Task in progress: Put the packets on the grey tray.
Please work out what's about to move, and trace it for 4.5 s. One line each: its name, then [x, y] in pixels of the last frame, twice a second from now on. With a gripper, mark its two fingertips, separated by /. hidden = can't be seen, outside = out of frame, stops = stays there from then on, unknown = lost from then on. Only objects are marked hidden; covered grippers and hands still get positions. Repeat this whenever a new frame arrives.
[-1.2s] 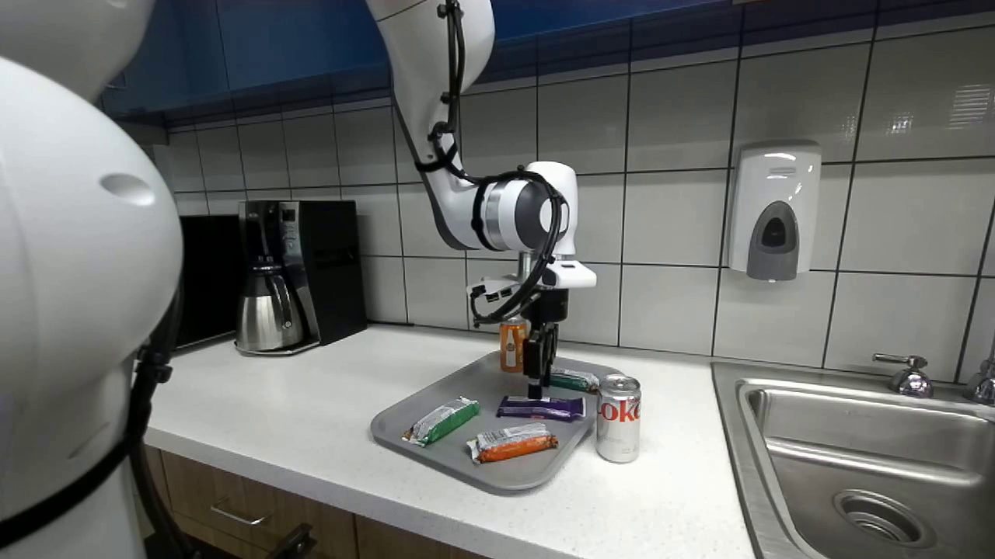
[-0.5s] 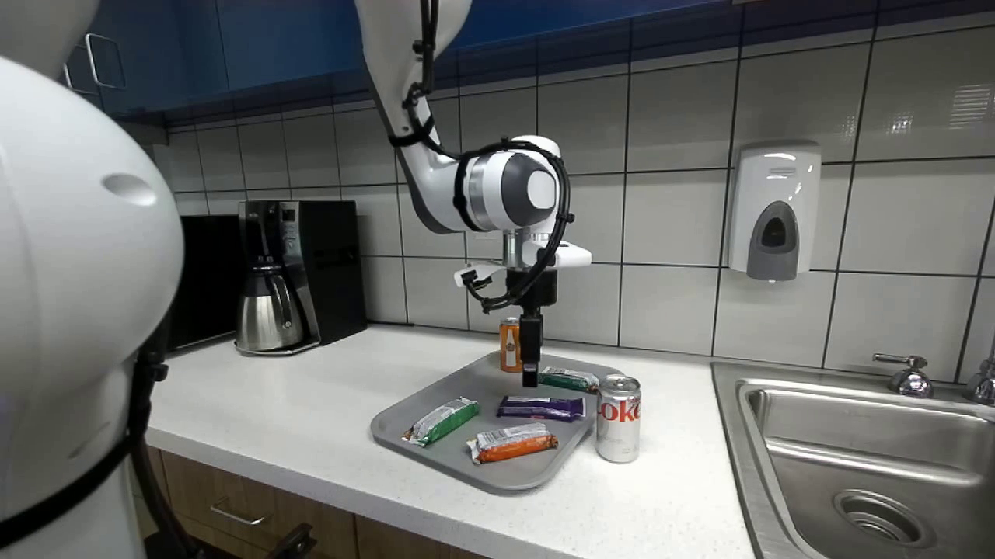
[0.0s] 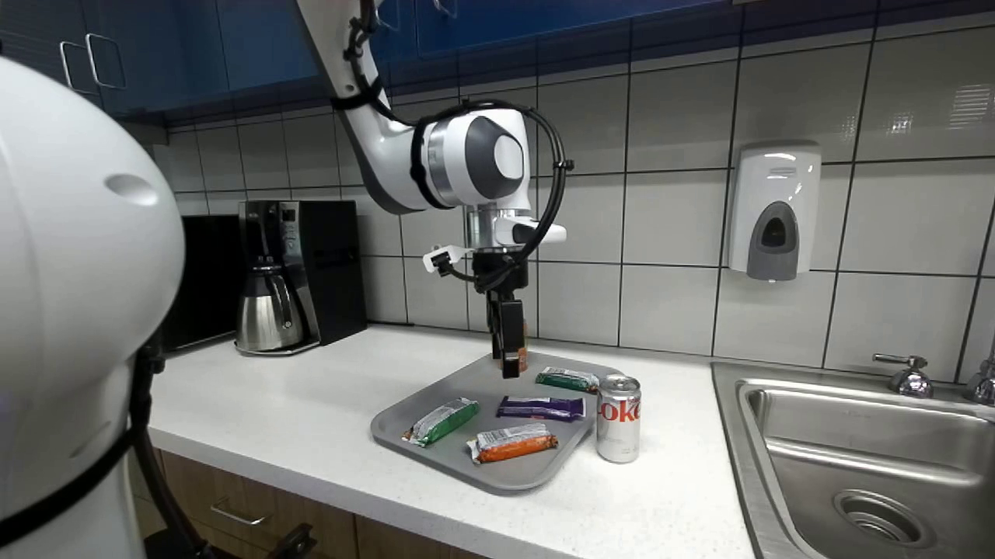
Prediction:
gripper: [514, 377]/[499, 359] [487, 365]/[462, 349] [473, 356]/[439, 341] stops

